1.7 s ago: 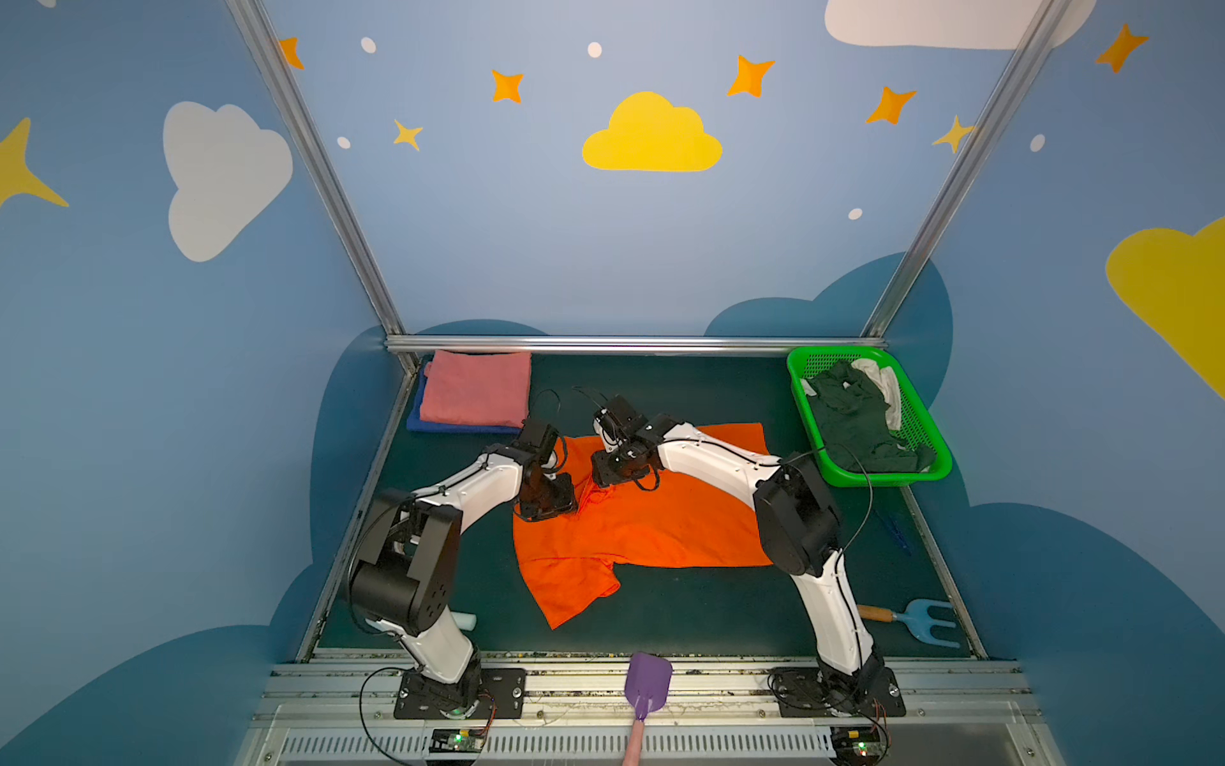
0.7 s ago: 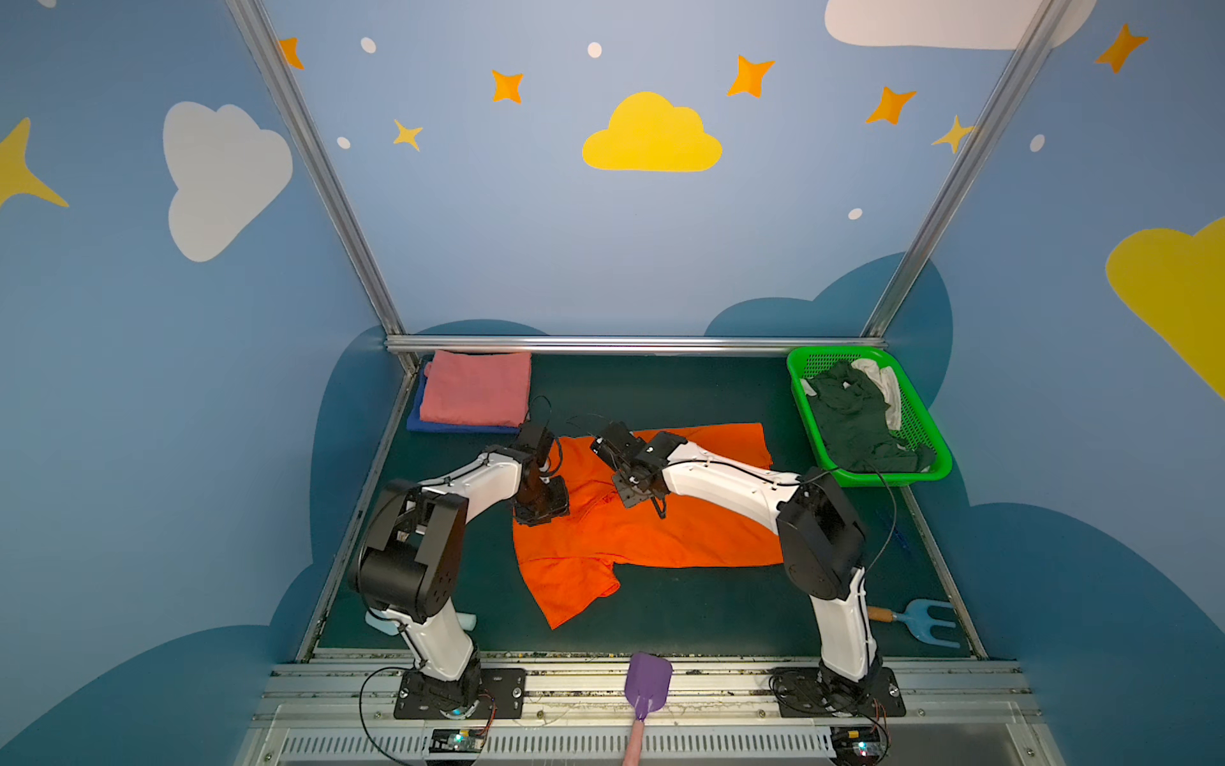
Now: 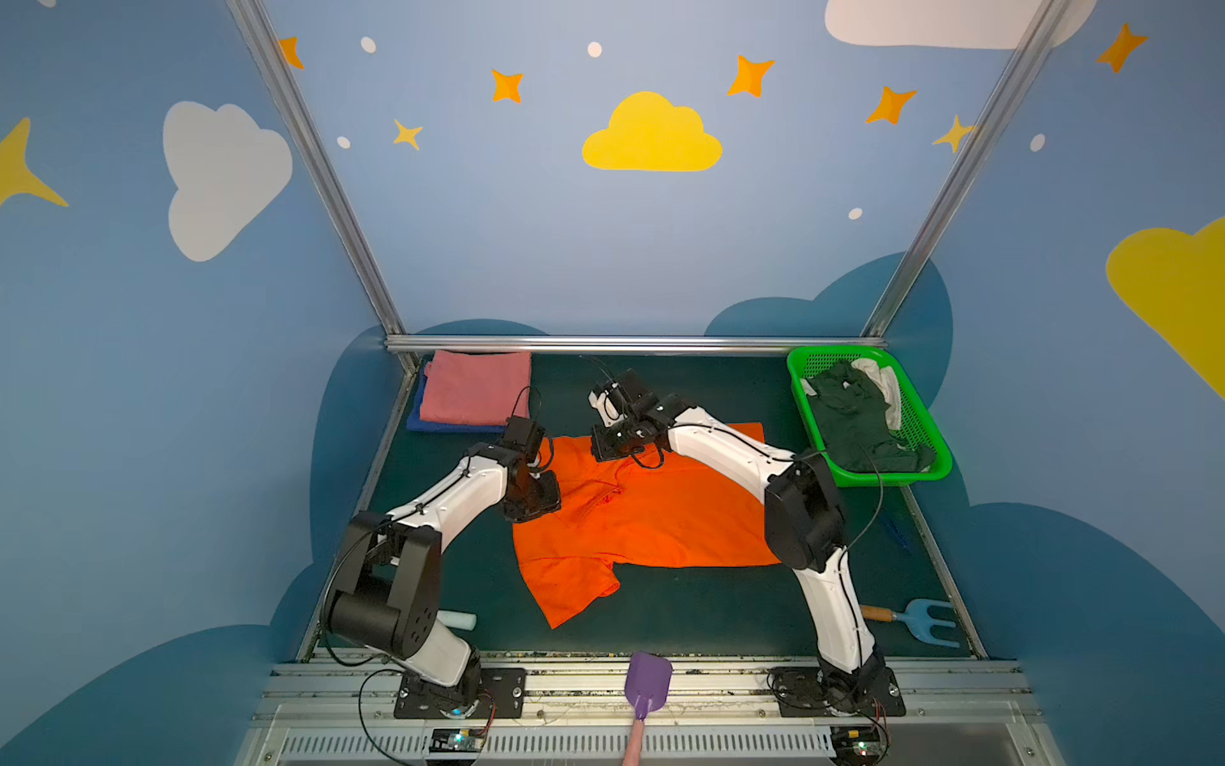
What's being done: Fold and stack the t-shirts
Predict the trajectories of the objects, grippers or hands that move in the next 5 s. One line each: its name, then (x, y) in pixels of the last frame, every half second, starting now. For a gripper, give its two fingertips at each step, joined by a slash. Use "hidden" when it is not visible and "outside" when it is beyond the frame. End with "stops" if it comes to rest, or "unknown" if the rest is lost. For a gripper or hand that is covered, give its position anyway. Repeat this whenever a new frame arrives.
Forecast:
robot's left gripper: (544, 513)/(561, 508) (536, 514)/(556, 508) (530, 481)/(548, 475) (529, 462)/(545, 457) (531, 458)/(539, 456) (535, 454)/(536, 454) (533, 445)/(533, 445) (518, 440)/(543, 434) (538, 425)/(548, 422) (550, 439)/(552, 438) (551, 429)/(555, 428)
robot's right gripper: (590, 451)/(591, 451) (596, 515)/(599, 515) (601, 481)/(608, 481) (714, 443)/(731, 447) (751, 458)/(774, 463) (759, 465)/(774, 467) (771, 467)/(772, 467) (764, 465)/(787, 468) (737, 432)/(741, 433) (717, 447)/(719, 448) (715, 438)/(720, 440)

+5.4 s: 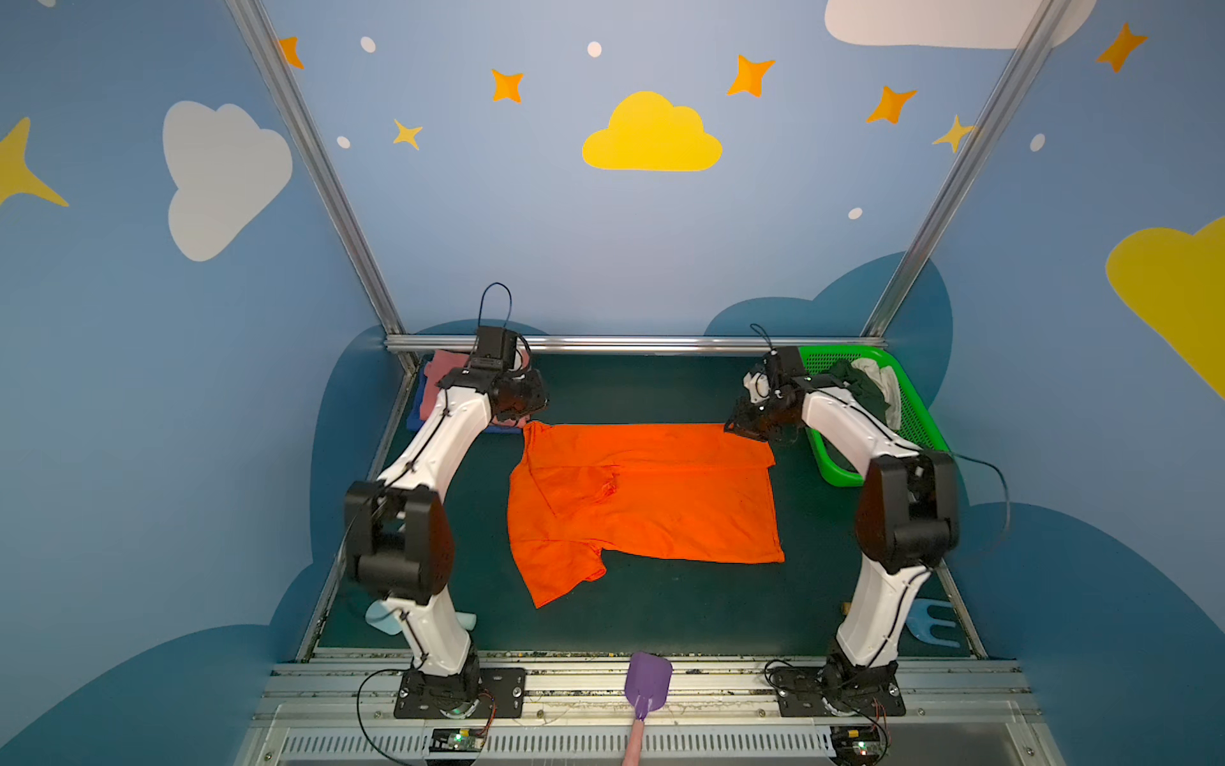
orange t-shirt: (634, 500) (634, 500) (634, 500) (634, 500) (634, 500) (634, 500) (635, 499) (636, 497) (642, 491) (644, 482) (644, 472)
robot's left gripper: (535, 402)/(550, 397) (515, 519)/(540, 510) (522, 594)/(546, 584) (526, 605)/(545, 597) (533, 602)/(540, 600) (539, 594)/(540, 594) (540, 586)/(540, 586) (540, 580)/(541, 580) (541, 553)/(541, 553) (533, 498)/(533, 497) (532, 452)/(533, 452)
robot's right gripper: (727, 427)/(738, 430) (760, 487)/(775, 492) (767, 532)/(786, 540) (769, 545)/(789, 553) (768, 547)/(788, 556) (772, 554)/(797, 565) (773, 556)/(795, 566) (777, 554)/(784, 557) (779, 544)/(779, 544) (778, 505)/(778, 505) (773, 477)/(773, 477)

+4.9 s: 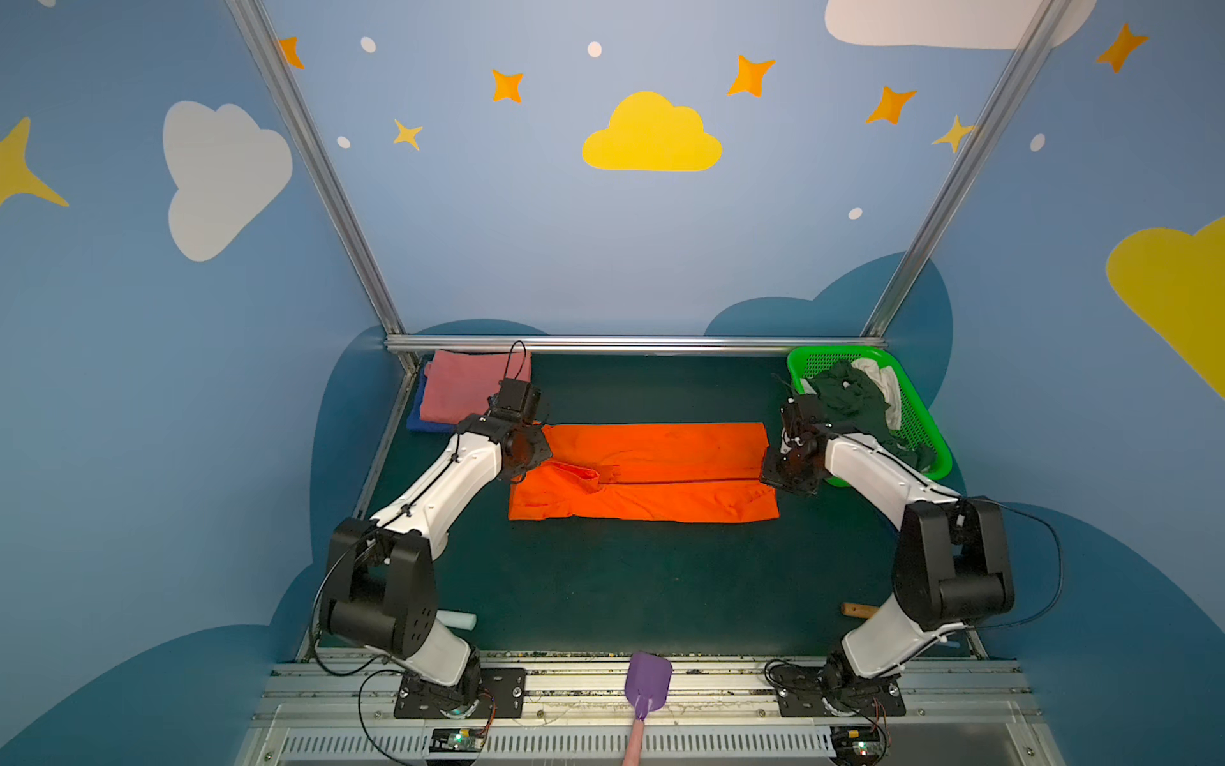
orange t-shirt: (643, 473) (645, 467) (645, 465) (645, 465) (645, 465) (645, 465) (645, 465) (647, 467) (687, 493) (685, 496) (656, 490)
robot's left gripper: (531, 458)/(531, 457) (531, 440)/(531, 440) (532, 438)/(543, 436) (539, 441)/(542, 440) (560, 480)/(560, 480) (580, 444)/(580, 444) (578, 432)/(578, 432) (580, 461)/(580, 460) (617, 455)/(617, 455) (649, 417)/(650, 417) (657, 407)/(658, 407)
robot's right gripper: (774, 481)/(774, 482) (770, 463)/(771, 463) (760, 457)/(777, 461) (759, 448)/(780, 453) (751, 450)/(771, 455) (748, 452)/(768, 457) (728, 438)/(747, 442) (723, 456)/(741, 458) (751, 507)/(772, 510) (708, 547)/(728, 550) (642, 553)/(661, 556)

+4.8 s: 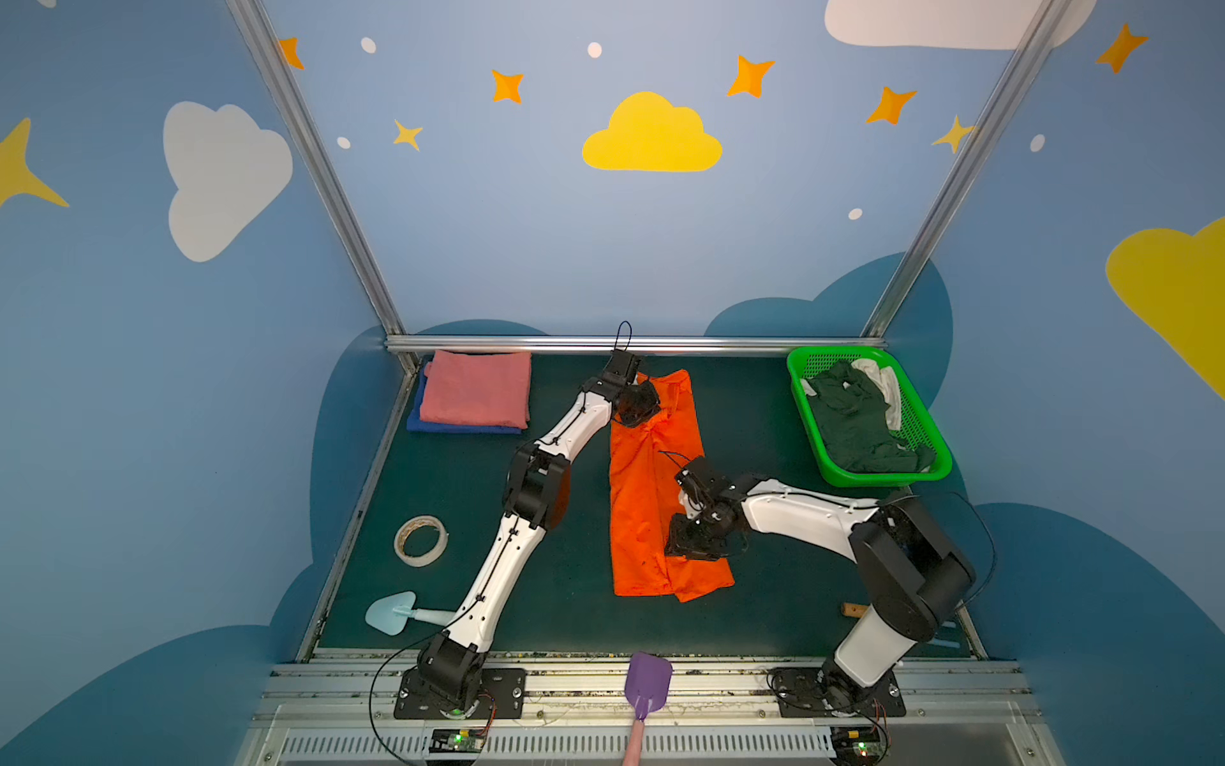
robot's left gripper: (659, 408)/(659, 408) (650, 408)/(651, 408) (633, 408)/(635, 407) (623, 404)/(637, 397) (604, 400)/(631, 390) (580, 497)/(617, 493) (573, 568)/(603, 565) (579, 578)/(602, 573) stops
robot's right gripper: (664, 553)/(683, 556) (641, 553)/(661, 556) (654, 560)/(676, 562) (648, 547)/(671, 548) (671, 531)/(700, 531) (700, 552)/(733, 555) (675, 577)/(688, 576) (643, 590)/(655, 588) (650, 591)/(657, 590) (654, 584)/(654, 584) (648, 570)/(648, 570)

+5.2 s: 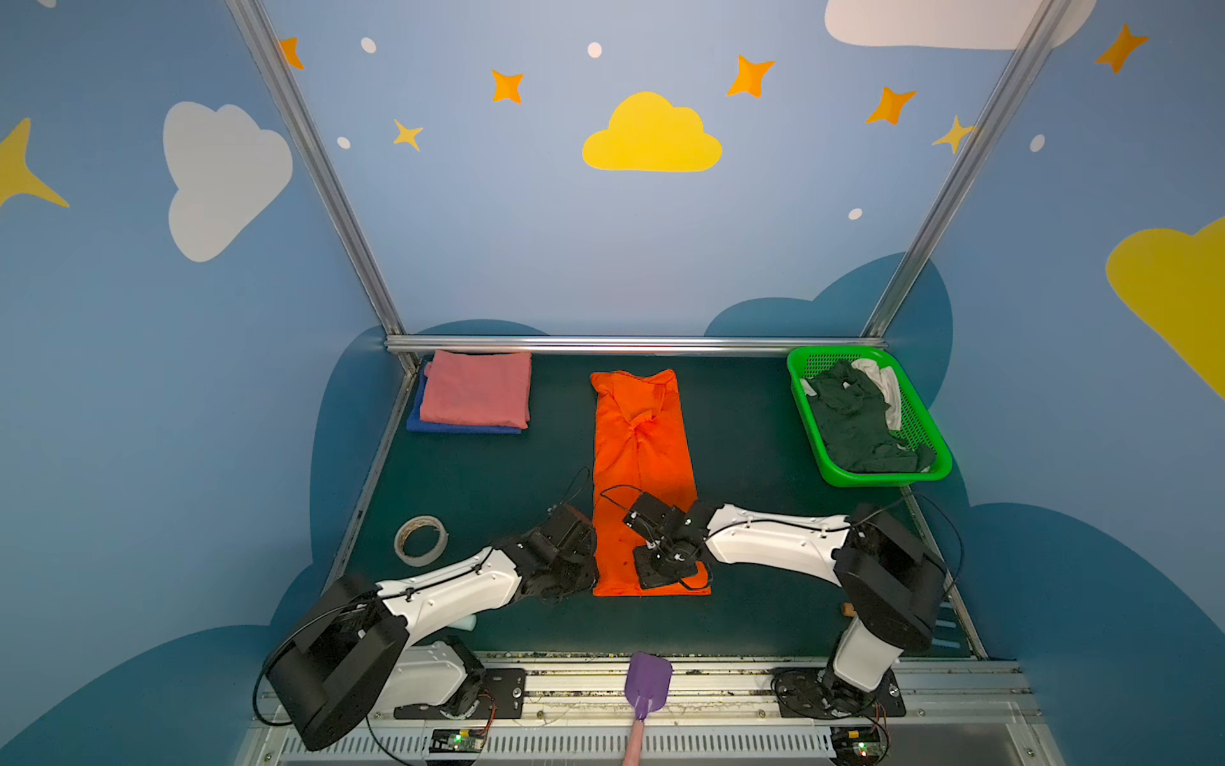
orange t-shirt: (647, 490) (647, 490) (647, 490) (646, 490) (644, 490) (643, 490) (643, 490) (643, 492) (645, 492) (645, 473) (643, 454)
robot's left gripper: (588, 581)/(601, 578) (584, 581)/(606, 576) (583, 581)/(606, 576) (584, 583)/(606, 578) (585, 588)/(609, 583) (589, 588)/(607, 584) (594, 588)/(601, 586) (597, 590)/(597, 590) (600, 581)/(600, 581) (609, 535)/(609, 535) (603, 481)/(604, 481)
robot's right gripper: (648, 575)/(648, 575) (639, 572)/(654, 569) (658, 557)/(662, 557) (646, 574)/(646, 574) (639, 566)/(645, 566) (678, 568)/(700, 570) (692, 578)/(714, 581) (697, 583)/(700, 584) (700, 577)/(700, 577) (697, 530)/(697, 530) (690, 475)/(690, 475)

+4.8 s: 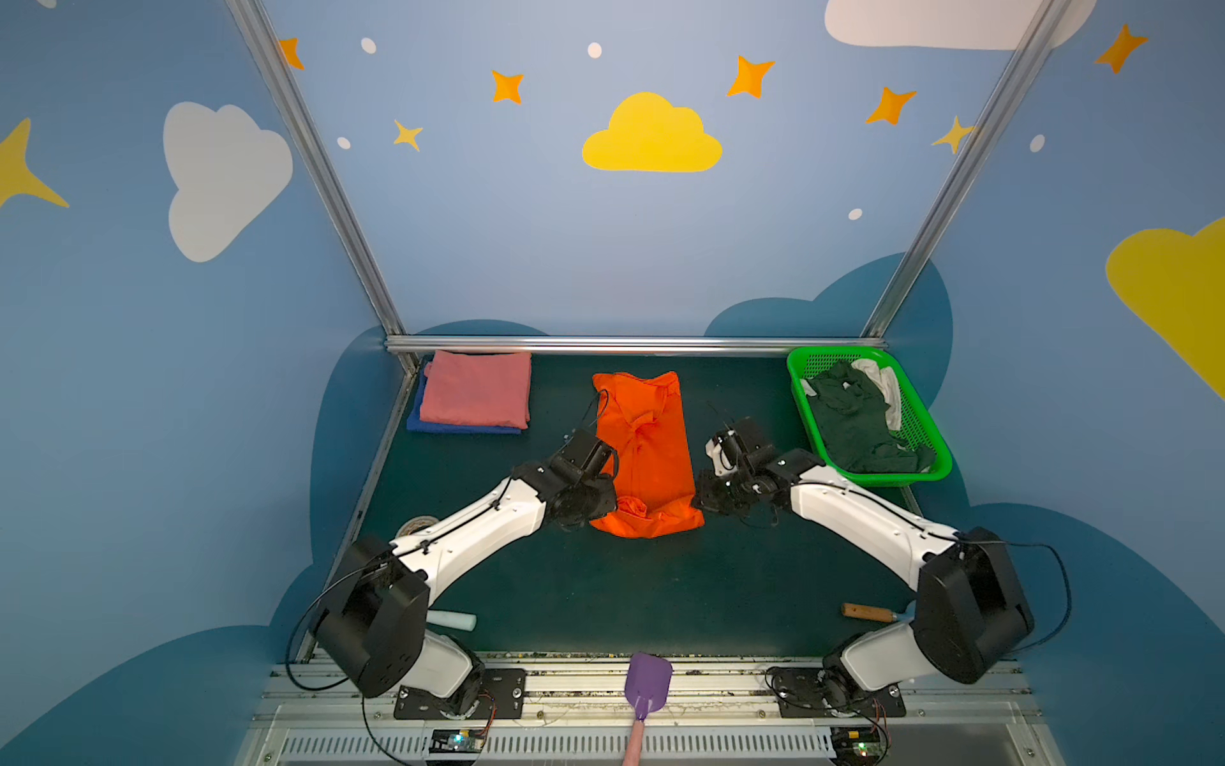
orange t-shirt: (643, 460) (643, 446) (642, 437) (641, 429) (643, 436) (640, 468) (639, 458) (637, 449) stops
robot's left gripper: (606, 503)/(606, 503) (606, 453)/(607, 453) (605, 432)/(606, 432) (607, 426)/(607, 426) (611, 464)/(611, 464) (604, 543)/(605, 543) (598, 527)/(599, 527) (592, 472)/(593, 472) (593, 447)/(593, 447) (594, 438)/(594, 438) (589, 430)/(604, 428)
robot's right gripper: (693, 500)/(693, 500) (684, 453)/(684, 453) (680, 430)/(680, 430) (680, 425)/(680, 425) (683, 466)/(683, 466) (682, 542)/(682, 542) (695, 531)/(696, 531) (686, 470)/(686, 470) (679, 449)/(679, 449) (676, 445)/(677, 445) (677, 431)/(691, 437)

